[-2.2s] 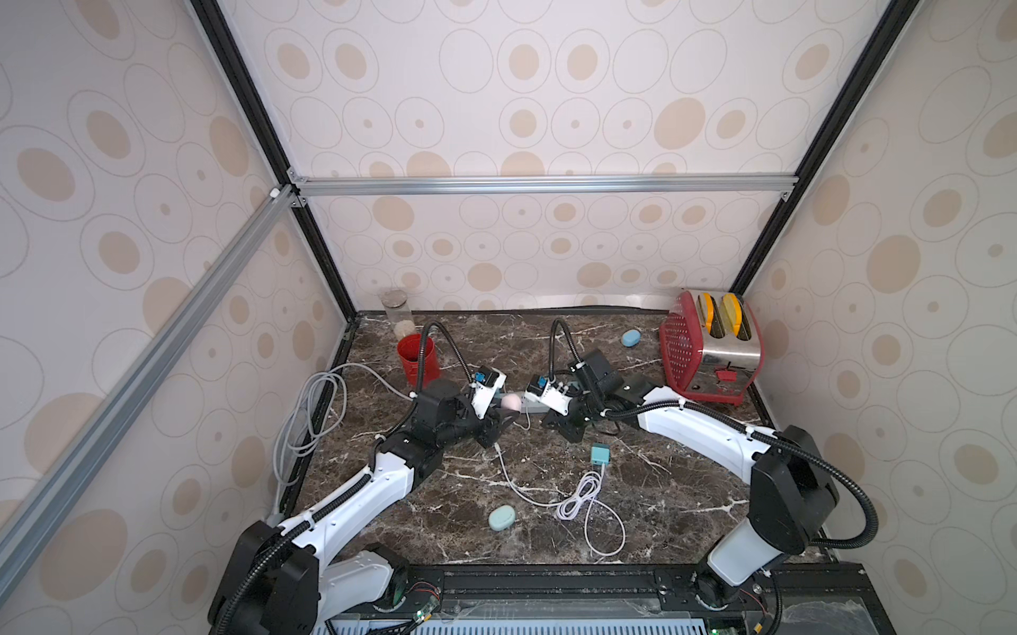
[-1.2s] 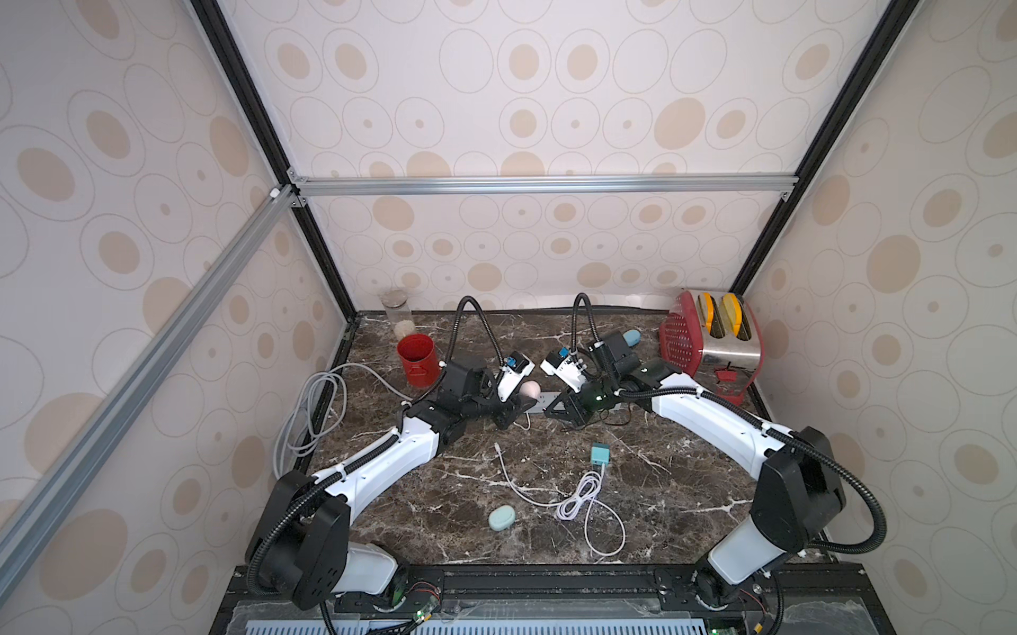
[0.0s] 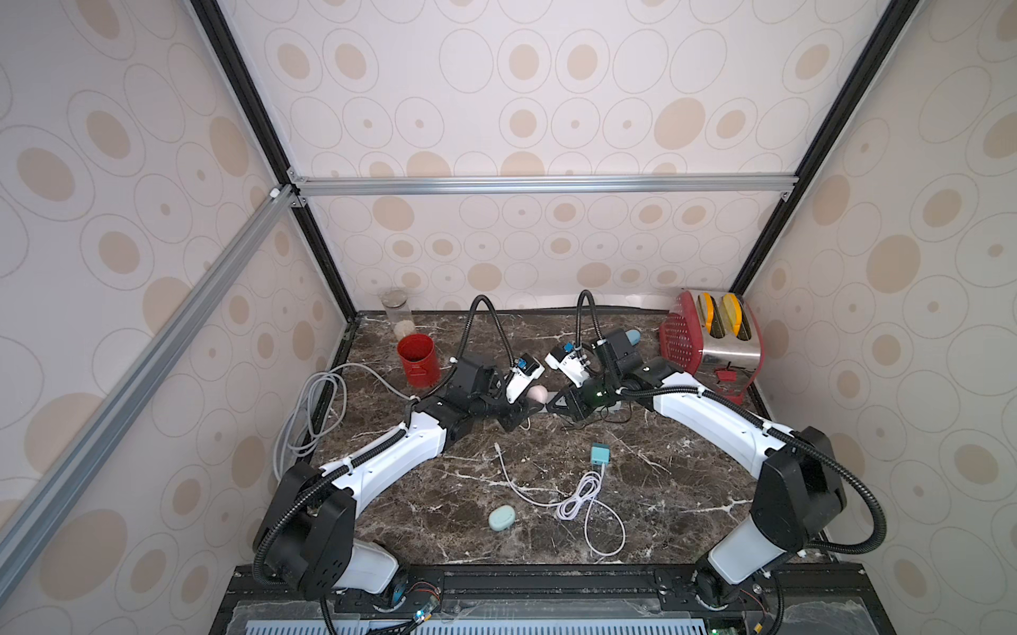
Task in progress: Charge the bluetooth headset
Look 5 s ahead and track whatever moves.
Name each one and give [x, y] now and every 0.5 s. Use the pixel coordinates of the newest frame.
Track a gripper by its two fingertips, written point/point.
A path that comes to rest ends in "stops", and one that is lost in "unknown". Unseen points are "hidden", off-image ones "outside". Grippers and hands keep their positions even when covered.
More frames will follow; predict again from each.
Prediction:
left gripper: [542, 403]/[531, 392] [542, 403]/[531, 391] [542, 400]/[531, 388] [542, 397]/[531, 386] [544, 395]/[532, 384] [546, 394]/[534, 383] [548, 392]/[536, 381] [548, 392]/[536, 381] [548, 393]/[536, 382] [549, 388]/[538, 378] [575, 397]/[565, 387]
right gripper: [545, 405]/[548, 410] [545, 403]/[548, 408] [544, 401]/[547, 406] [543, 398]/[547, 403] [547, 398]/[549, 403] [550, 397]/[552, 402] [553, 397]/[555, 402] [552, 398]/[555, 402] [550, 398]/[554, 403] [570, 396]/[577, 406] [614, 393]/[622, 407]

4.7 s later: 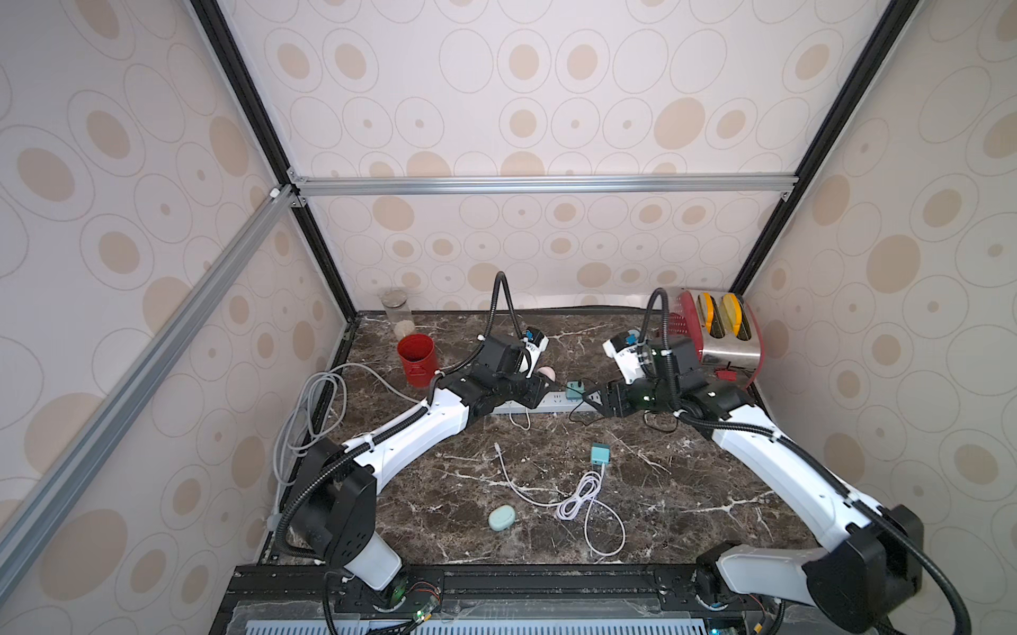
pink earbud case: [545, 376] hidden hidden hidden hidden [639, 435] stops
black charging cable: [585, 403] [604, 413] [610, 410] stops
left gripper: [550, 384]/[540, 375] [591, 405]/[582, 395] [644, 433]/[636, 424] [644, 440]/[636, 429] [647, 446]/[637, 430] [580, 440]/[573, 428] [504, 454]/[498, 443] [479, 459]/[473, 448] [474, 457]/[468, 445] stops
right gripper: [583, 394]/[593, 408] [634, 392]/[642, 406] [655, 391]/[663, 405] [655, 392]/[663, 406] [656, 392]/[664, 406] [629, 407]/[638, 423] [586, 419]/[598, 435] [557, 411]/[567, 425] [535, 395]/[541, 407] [523, 390]/[528, 400] [522, 393]/[526, 400]

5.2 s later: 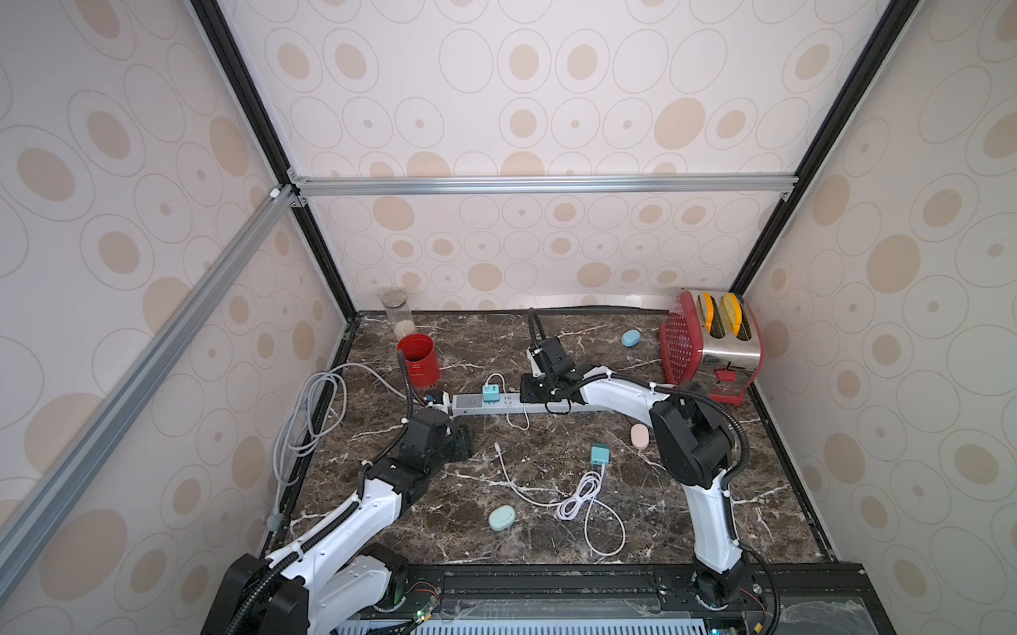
left gripper: [470, 452]/[464, 441] [473, 433]/[472, 405] [475, 404]/[461, 379] [486, 394]/[470, 376] [492, 387]/[478, 378] [494, 384]/[484, 378] [494, 384]/[486, 379] [492, 388]/[484, 383] [495, 389]/[487, 384] stops
right gripper: [523, 395]/[526, 400] [528, 395]/[531, 399] [522, 392]/[525, 397] [518, 393]/[519, 398] [515, 392]/[517, 397] [512, 389]/[514, 396] [515, 386]/[509, 399] [512, 380]/[505, 402] [506, 385]/[502, 403] [503, 387]/[501, 400] [500, 390]/[501, 398]

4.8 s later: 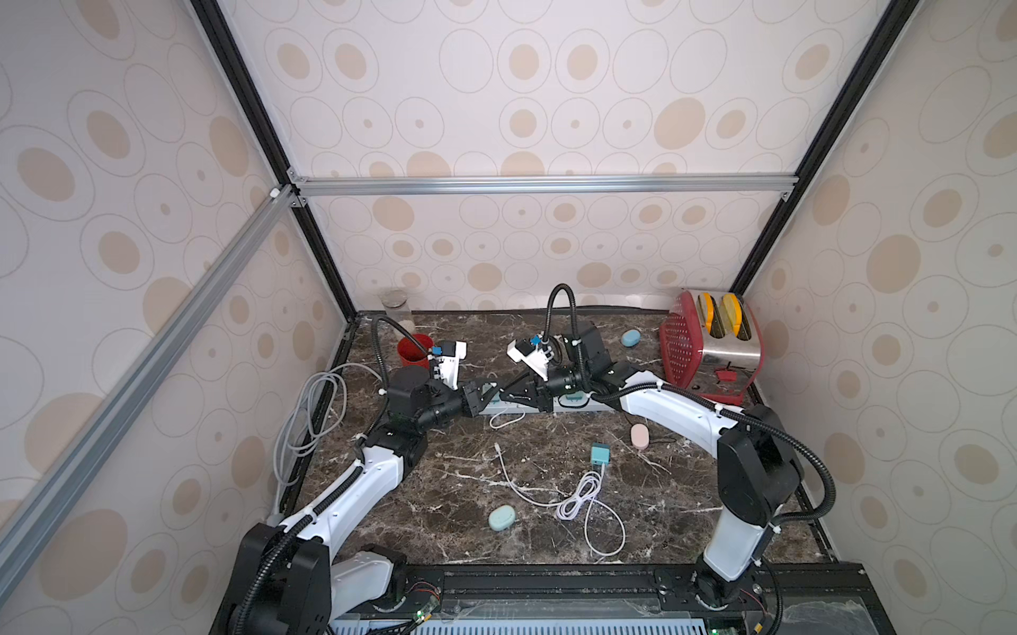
left gripper: [499, 391]/[489, 383] [501, 392]/[493, 381] [481, 395]/[475, 383] [499, 398]/[491, 389] [501, 398]/[493, 389] [501, 398]/[493, 389] [500, 398]/[492, 389] [499, 397]/[491, 389] [499, 397]/[491, 389] [498, 402]/[491, 392] [490, 427]/[491, 408]

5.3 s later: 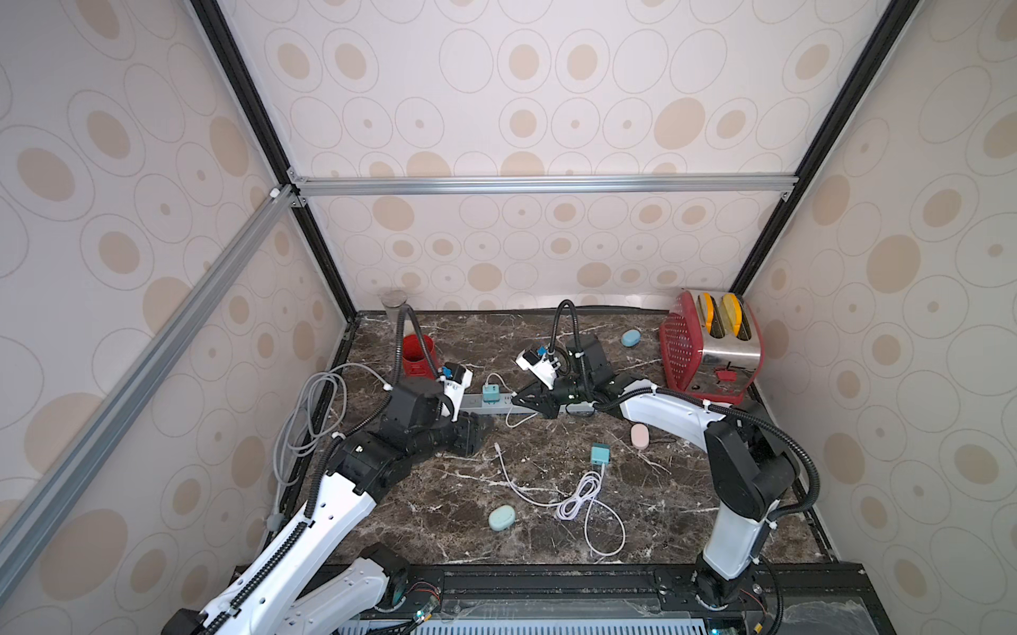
mint green earbud case: [502, 518] [502, 518] [502, 518] [502, 518] [502, 518] [502, 518] [490, 507] [460, 489] [445, 479] stops
left gripper: [486, 441]/[491, 418] [492, 489]/[502, 466] [498, 522]/[515, 500] [498, 529]/[518, 508] [496, 526]/[517, 511] [496, 522]/[514, 515] [482, 508]/[500, 508] [451, 490]/[468, 486] [436, 479]/[454, 473] [436, 472]/[456, 468] [437, 465]/[458, 464]

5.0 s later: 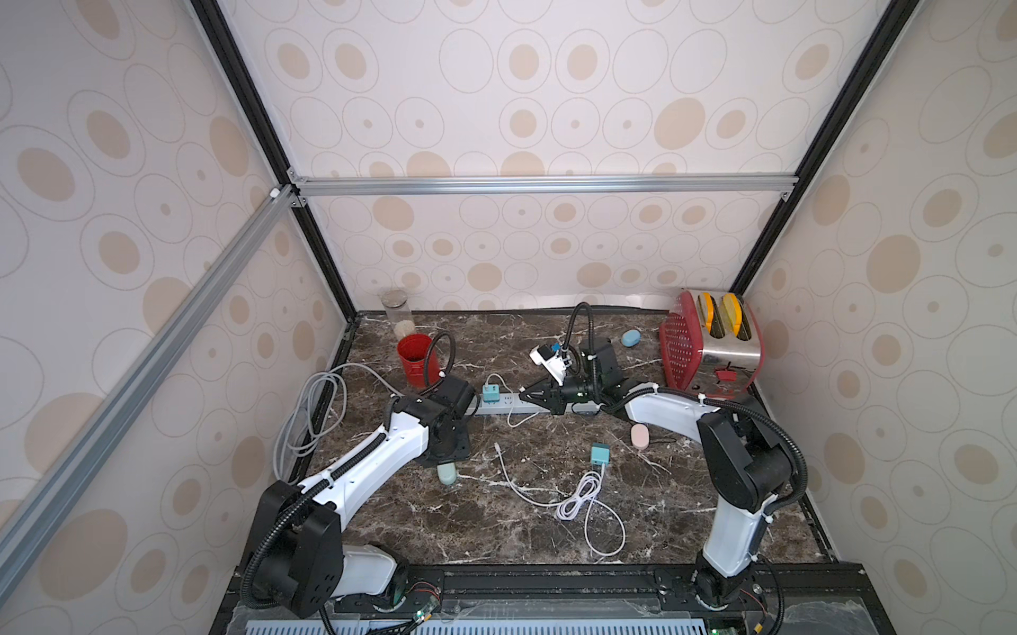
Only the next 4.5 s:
left gripper: [437, 465]/[458, 464] [438, 473]/[459, 471] [441, 475]/[460, 472] [451, 462]/[469, 462] [458, 456]/[474, 457] [459, 470]/[474, 471] [464, 485]/[479, 485] [472, 494]/[487, 496] [469, 501]/[485, 501] [451, 503]/[465, 498]

